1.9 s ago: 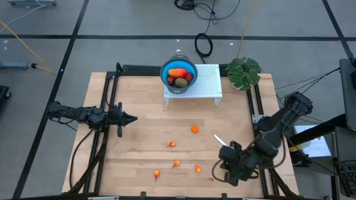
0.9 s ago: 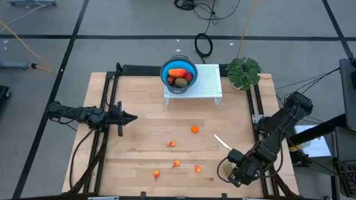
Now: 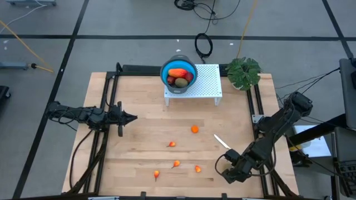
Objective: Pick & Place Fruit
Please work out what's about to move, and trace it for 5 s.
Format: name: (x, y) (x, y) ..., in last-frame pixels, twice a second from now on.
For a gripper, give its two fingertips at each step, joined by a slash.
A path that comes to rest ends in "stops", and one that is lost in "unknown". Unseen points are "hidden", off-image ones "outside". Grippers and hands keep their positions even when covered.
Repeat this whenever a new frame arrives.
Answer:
brown kiwi: hidden hidden hidden (229, 171) (229, 171) (229, 171) (223, 169) (209, 158) (200, 132) (196, 115) (194, 109)
robot's left gripper: (138, 118)/(138, 118) (138, 118)/(138, 118) (138, 118)/(138, 118) (138, 118)/(138, 118) (138, 118)/(138, 118) (138, 118)/(138, 118) (138, 117)/(138, 118) (137, 116)/(137, 116) (137, 117)/(137, 117) (136, 113)/(135, 115) (137, 105)/(135, 110)
robot's right gripper: (228, 179)/(237, 173) (227, 178)/(236, 172) (226, 174)/(235, 169) (226, 173)/(235, 169) (226, 173)/(234, 169) (227, 173)/(234, 169) (224, 174)/(229, 171) (205, 161)/(207, 158) (197, 134)/(197, 128) (192, 117)/(195, 109) (191, 112)/(194, 103)

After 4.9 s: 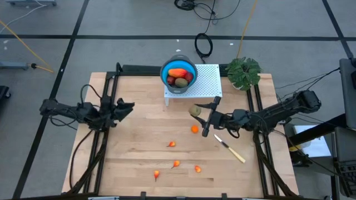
brown kiwi: (195, 110) (193, 108) (193, 107) (194, 106) (194, 104) stops
robot's left gripper: (135, 105)/(133, 109) (141, 105)/(139, 111) (155, 104)/(156, 113) (173, 107)/(175, 118) (184, 102)/(188, 113) (186, 97)/(190, 108) (190, 96)/(194, 106) (195, 95)/(200, 105) stops
robot's right gripper: (191, 113)/(194, 104) (190, 111)/(193, 102) (189, 112)/(192, 103) (191, 108)/(194, 100) (191, 105)/(194, 98) (190, 104)/(194, 97) (190, 102)/(194, 95) (190, 103)/(194, 96) (191, 103)/(194, 96) (190, 104)/(194, 95) (190, 106)/(195, 96)

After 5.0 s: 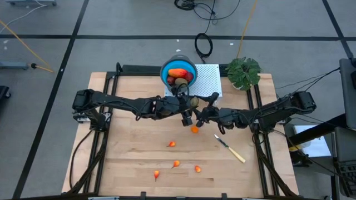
brown kiwi: (194, 102) (189, 88) (183, 72) (181, 70) (181, 74) (179, 75) (176, 75) (175, 77) (176, 78) (180, 71) (178, 72)
robot's left gripper: (195, 96)/(198, 104) (190, 83)/(194, 91) (183, 66)/(187, 72) (182, 65)/(187, 70) (181, 71)/(184, 76) (177, 73)/(180, 77) (175, 73)/(179, 76) (183, 74)/(182, 78) (179, 74)/(174, 78) (182, 66)/(182, 65) (177, 64)/(179, 65)
robot's right gripper: (190, 106)/(195, 96) (193, 103)/(199, 94) (195, 99)/(198, 95) (200, 96)/(201, 96) (203, 103)/(203, 103) stops

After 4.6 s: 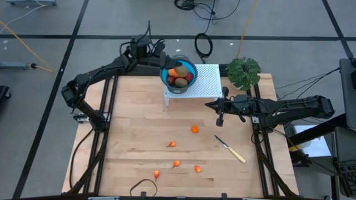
brown kiwi: (181, 70) (178, 72) (175, 75) (172, 76) (171, 76) (173, 76) (176, 77) (180, 77) stops
robot's left gripper: (181, 65)/(182, 64) (177, 65)/(180, 68) (176, 72)/(177, 79) (175, 72)/(176, 79) (174, 72)/(174, 81) (172, 61)/(174, 74) (163, 68)/(167, 78) (155, 102)/(157, 108) (157, 126)/(157, 129) (163, 132)/(163, 133) (150, 122)/(150, 122)
robot's right gripper: (205, 104)/(205, 104) (205, 104)/(205, 104) (205, 104)/(205, 104) (205, 104)/(205, 104) (205, 104)/(205, 104) (205, 104)/(205, 104) (205, 104)/(205, 104) (205, 106)/(205, 106) (204, 111)/(204, 111) (204, 115)/(204, 115) (196, 126)/(196, 126)

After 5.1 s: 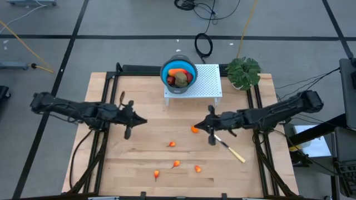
small orange: (195, 129) hidden hidden hidden hidden hidden hidden hidden (168, 114) (168, 112) (168, 110)
robot's left gripper: (148, 121)/(148, 122) (139, 117)/(139, 118) (135, 118)/(135, 119) (134, 119)/(134, 119) (135, 118)/(134, 120) (135, 118)/(134, 119) (135, 118)/(134, 119) (135, 118)/(135, 119) (137, 116)/(137, 118) (144, 113)/(144, 117) (153, 108)/(152, 115)
robot's right gripper: (194, 126)/(194, 126) (189, 130)/(190, 129) (190, 135)/(191, 128) (190, 135)/(192, 125) (192, 133)/(195, 124) (193, 134)/(196, 125) (193, 133)/(195, 126) (183, 132)/(185, 128) (166, 120)/(167, 116) (165, 110)/(165, 108) (166, 113)/(165, 109)

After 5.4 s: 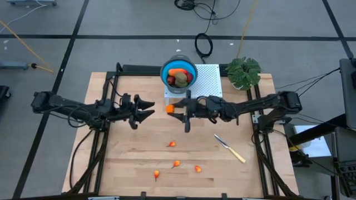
small orange: (170, 109) (180, 97) (182, 95) (182, 94) (182, 94) (182, 93) (180, 88) (177, 78) (173, 73) stops
robot's left gripper: (155, 104)/(155, 111) (167, 96)/(169, 104) (180, 91)/(184, 99) (182, 88)/(188, 96) (183, 89)/(187, 95) (184, 91)/(187, 95) (181, 85)/(184, 89) (179, 76)/(182, 79) (173, 70)/(175, 73) (170, 72)/(172, 75) (172, 75)/(175, 78)
robot's right gripper: (168, 112)/(168, 106) (178, 99)/(180, 92) (180, 96)/(182, 91) (181, 96)/(183, 90) (181, 96)/(183, 90) (181, 97)/(183, 90) (188, 96)/(191, 87) (197, 98)/(199, 93) (202, 93)/(202, 93) (203, 93)/(203, 93) (206, 89)/(206, 89)

